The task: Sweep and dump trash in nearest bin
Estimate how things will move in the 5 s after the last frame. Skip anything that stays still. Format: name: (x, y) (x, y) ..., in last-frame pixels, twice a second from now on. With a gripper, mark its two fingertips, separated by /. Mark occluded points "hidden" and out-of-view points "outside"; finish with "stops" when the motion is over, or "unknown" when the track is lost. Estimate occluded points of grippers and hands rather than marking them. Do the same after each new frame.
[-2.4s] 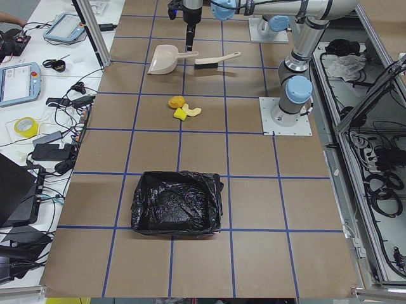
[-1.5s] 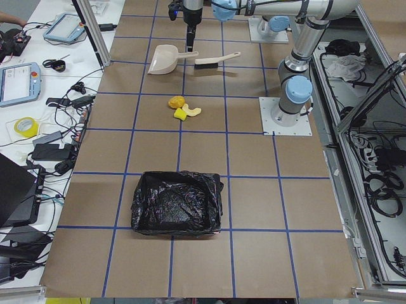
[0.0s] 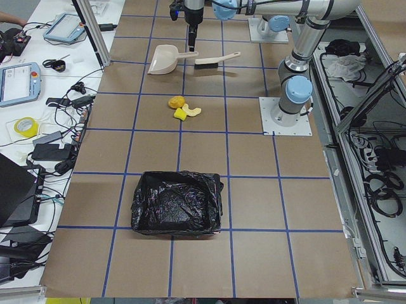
robot's left gripper: (192, 52)/(193, 40) (191, 52)/(193, 40) (190, 53)/(192, 41) (190, 54)/(192, 41) (189, 54)/(190, 42) (174, 57)/(175, 44) (159, 57)/(161, 44) (159, 54)/(162, 42) (165, 52)/(168, 41) (175, 56)/(178, 45) (183, 61)/(187, 50)
robot's right gripper: outside outside outside outside outside (208, 3)/outside (216, 14)/(213, 6) (224, 30)/(221, 22) (225, 46)/(223, 38) (225, 57)/(223, 49) (227, 60)/(225, 53)

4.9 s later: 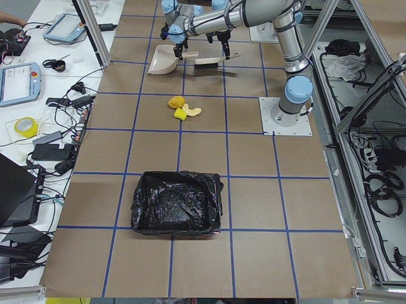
beige dustpan: (167, 60) (163, 55) (158, 51) (150, 46) (148, 66) (148, 90) (154, 113) (166, 129) (172, 132) (178, 134) (183, 136)
beige brush with black bristles: (213, 61) (213, 61) (213, 61) (212, 61) (206, 60) (199, 58) (190, 57) (179, 62) (178, 73) (178, 84) (177, 94)
robot's left gripper: (182, 60)/(186, 49) (187, 60)/(190, 54) (188, 60)/(190, 56) (173, 53)/(175, 49) (158, 65)/(161, 60) (160, 97)/(165, 93) (169, 135)/(176, 131) (167, 154)/(175, 153) (169, 160)/(177, 159) (172, 159)/(179, 159) (173, 157)/(180, 157)
robot's right gripper: (227, 60)/(225, 52) (229, 62)/(227, 55) (230, 61)/(229, 58) (229, 60)/(228, 57) (225, 58)/(225, 55) (219, 54)/(219, 51) (206, 55)/(205, 52) (196, 59)/(196, 56) (193, 64)/(193, 61) (196, 75)/(196, 73) (194, 93)/(194, 90)

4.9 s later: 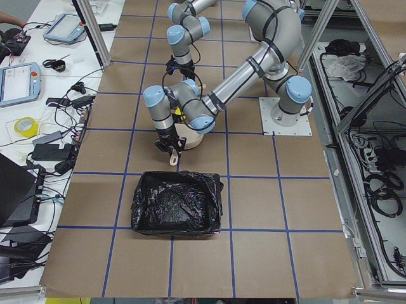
beige brush with black bristles: (177, 93) (179, 97) (182, 101) (184, 106) (184, 111) (187, 111) (189, 110) (191, 110) (192, 110) (194, 112) (197, 118)
orange-brown oval bread roll: hidden hidden hidden (176, 115) (173, 125) (171, 128) stops
yellow sponge piece: (180, 114) (181, 116) (182, 119) (182, 122) (183, 127) (182, 130) stops
robot's right gripper: (193, 91)/(194, 88) (198, 97)/(198, 94) (204, 101)/(205, 98) (204, 106)/(205, 103) (203, 111)/(204, 109) (205, 115)/(206, 113) (207, 112)/(208, 110) (216, 95)/(217, 93) (216, 101)/(217, 98) (214, 114)/(215, 111) (216, 121)/(217, 118)

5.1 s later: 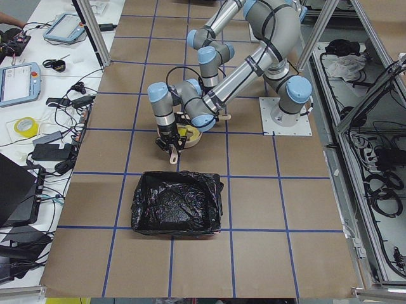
beige dustpan: (183, 136) (183, 136) (182, 135) (178, 134) (170, 129) (164, 130) (163, 152) (162, 174) (161, 189) (161, 200) (160, 210)
beige brush with black bristles: (197, 119) (195, 115) (193, 108) (188, 92) (183, 72) (183, 57) (198, 59) (212, 60) (217, 61) stops
orange-brown oval bread roll: (169, 130) (169, 130) (168, 130) (165, 128) (157, 123) (152, 125) (155, 151) (159, 178) (161, 189) (163, 194) (166, 198)
yellow sponge piece: (181, 132) (181, 132) (180, 132) (177, 131) (170, 126) (165, 128) (168, 154) (172, 179) (171, 194) (168, 203) (166, 212)
curved pale croissant piece: (192, 132) (191, 132) (190, 132) (187, 131) (181, 125) (176, 125) (175, 146) (174, 167) hidden hidden hidden
robot's left gripper: (173, 157)/(179, 156) (172, 157)/(179, 156) (172, 156)/(179, 156) (169, 153)/(176, 153) (166, 150)/(173, 151) (163, 151)/(170, 150) (170, 169)/(178, 166) (187, 201)/(195, 196) (185, 232)/(193, 226) (176, 246)/(185, 242) (171, 244)/(181, 242)
robot's right gripper: (216, 121)/(217, 119) (215, 123)/(216, 120) (213, 111)/(214, 108) (205, 91)/(206, 89) (192, 68)/(192, 65) (204, 55)/(204, 52) (220, 54)/(220, 51) (232, 61)/(232, 58) (235, 62)/(235, 59) stops

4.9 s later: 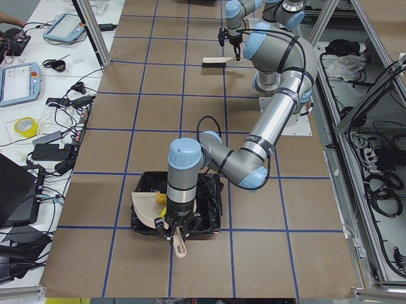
beige dustpan: (161, 210) (157, 211) (153, 212) (150, 211) (146, 194) (134, 155) (123, 115) (126, 90) (133, 69) (144, 64) (155, 61)
orange-brown oval bread roll: (164, 198) (174, 199) (183, 199) (191, 197) (193, 194) stops
curved pale croissant piece: hidden hidden hidden (182, 207) (195, 209) stops
robot's left gripper: (172, 244)/(182, 242) (165, 245)/(176, 245) (149, 241)/(160, 242) (134, 231)/(145, 234) (128, 215)/(139, 219) (127, 173)/(138, 176) (135, 134)/(145, 134) (142, 104)/(150, 103) (157, 82)/(162, 79) (173, 71)/(175, 68) (183, 67)/(185, 63)
robot's right gripper: (237, 61)/(237, 58) (237, 63)/(236, 55) (236, 61)/(234, 51) (224, 52)/(222, 42) (206, 35)/(204, 25) (195, 8)/outside outside outside stops

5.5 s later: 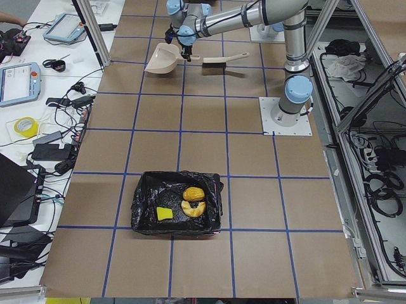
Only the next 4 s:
robot's left gripper: (189, 62)/(191, 58) (194, 61)/(195, 57) (195, 61)/(196, 57) (194, 62)/(195, 58) (194, 61)/(195, 57) (195, 60)/(196, 56) (194, 60)/(195, 52) (188, 61)/(190, 50) (180, 65)/(182, 53)

